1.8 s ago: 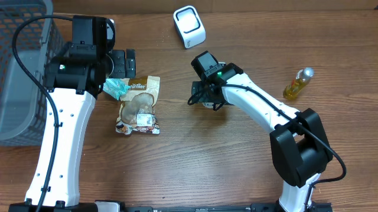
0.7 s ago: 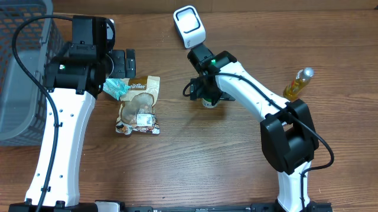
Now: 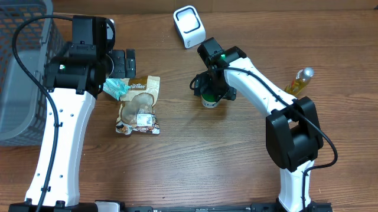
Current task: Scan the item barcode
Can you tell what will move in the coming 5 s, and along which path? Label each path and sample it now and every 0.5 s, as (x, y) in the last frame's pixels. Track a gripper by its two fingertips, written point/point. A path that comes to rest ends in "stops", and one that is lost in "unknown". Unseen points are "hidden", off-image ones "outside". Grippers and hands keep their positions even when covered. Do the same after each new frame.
white jar with green lid: (210, 98) (210, 98) (212, 100) (214, 102) (214, 102) (217, 104) (215, 105) (212, 106) stops
robot's right gripper: (200, 94)/(222, 97) (201, 94)/(220, 98) (205, 100)/(223, 103) (201, 99)/(224, 103) (205, 103)/(223, 106) (209, 107)/(225, 111) (209, 101)/(225, 104) (199, 109)/(224, 103) (198, 102)/(225, 106) (201, 102)/(221, 107) (197, 102)/(222, 108)

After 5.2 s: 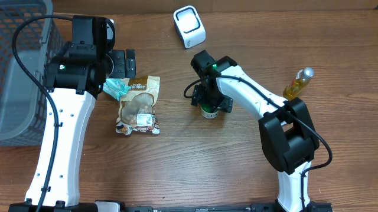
white jar with green lid: (210, 107) (213, 115) (211, 112) (210, 110) (208, 109) (207, 108) (206, 108) (205, 107) (214, 99) (203, 46) (190, 6)
robot's right gripper: (199, 105)/(221, 110) (204, 113)/(220, 117) (202, 110)/(217, 119) (202, 105)/(216, 117) (199, 104)/(213, 117) (199, 103)/(212, 116) (198, 103)/(211, 116) (198, 102)/(211, 116) (206, 94)/(221, 102) (199, 32)/(209, 40) (181, 2)/(197, 1)

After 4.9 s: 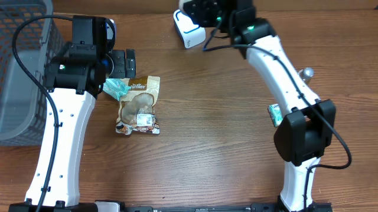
white jar with green lid: (191, 6) (183, 4) (182, 2) (184, 8) (217, 47) (251, 86) (252, 94) (254, 102) stops
robot's right gripper: (186, 6)/(201, 7) (179, 11)/(194, 8) (179, 7)/(194, 3) (182, 13)/(197, 10) (216, 30)/(234, 27) (243, 86)/(260, 87) (244, 100)/(260, 101) (241, 101)/(266, 102) (202, 71)/(226, 72) (162, 99)/(163, 99) (141, 111)/(153, 107)

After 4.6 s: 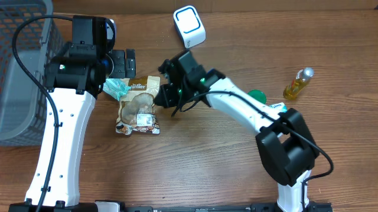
brown and beige snack pouch: (139, 105) (139, 105) (139, 105) (149, 103) (162, 105) (164, 106) (164, 106) (164, 106) (164, 106) (166, 106) (172, 108)
robot's left gripper: (94, 61)/(129, 62) (94, 61)/(129, 62) (94, 61)/(129, 62) (94, 61)/(129, 61) (94, 61)/(129, 62) (94, 61)/(129, 62) (94, 60)/(130, 60) (112, 79)/(144, 76) (134, 91)/(134, 91) (140, 106)/(140, 106) (140, 106)/(140, 106)
robot's right gripper: (156, 102)/(157, 101) (141, 111)/(154, 107) (141, 112)/(157, 108) (156, 111)/(168, 110) (171, 114)/(185, 114) (176, 99)/(201, 100) (189, 95)/(214, 99) (187, 94)/(202, 95) (179, 86)/(179, 86) (166, 95)/(166, 95) (187, 104)/(187, 104)

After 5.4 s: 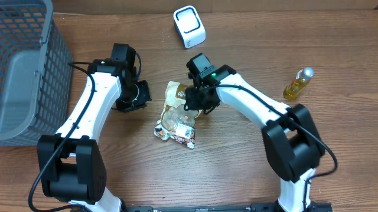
brown and beige snack pouch: (180, 115) (180, 115) (181, 114) (184, 113) (190, 117) (190, 117) (190, 118) stops
robot's left gripper: (145, 106)/(146, 105) (169, 122)/(169, 122) (170, 132)/(170, 132) (166, 127)/(168, 127) (153, 120)/(153, 120) (159, 118)/(160, 118) (160, 117)/(160, 117) (157, 121)/(158, 121) (160, 126)/(160, 126) stops
robot's right gripper: (190, 105)/(194, 105) (201, 106)/(210, 106) (201, 105)/(211, 106) (201, 106)/(212, 106) (199, 107)/(215, 107) (197, 107)/(217, 107) (196, 107)/(217, 106) (194, 109)/(214, 108) (190, 112)/(209, 112) (181, 111)/(203, 111) (191, 104)/(215, 102)

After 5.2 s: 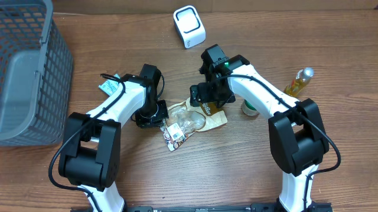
brown and beige snack pouch: (192, 120) (189, 122) (186, 124) (186, 123) (178, 122) (181, 115) (184, 108) (187, 105) (190, 106) (190, 109) (188, 111)
robot's left gripper: (160, 125)/(160, 125) (159, 125)/(159, 125) (159, 125)/(159, 125) (159, 124)/(159, 124) (157, 124)/(158, 124) (157, 124)/(158, 123) (151, 102)/(151, 102) (146, 93)/(148, 92) (162, 115)/(162, 115) (166, 114)/(166, 114) (167, 114)/(168, 114)
robot's right gripper: (193, 103)/(217, 101) (187, 111)/(207, 112) (180, 112)/(198, 113) (181, 115)/(196, 116) (176, 115)/(182, 117) (181, 115)/(181, 115) (191, 107)/(191, 107) (193, 100)/(193, 100) (189, 103)/(201, 101) (188, 108)/(202, 108) (189, 109)/(204, 110)

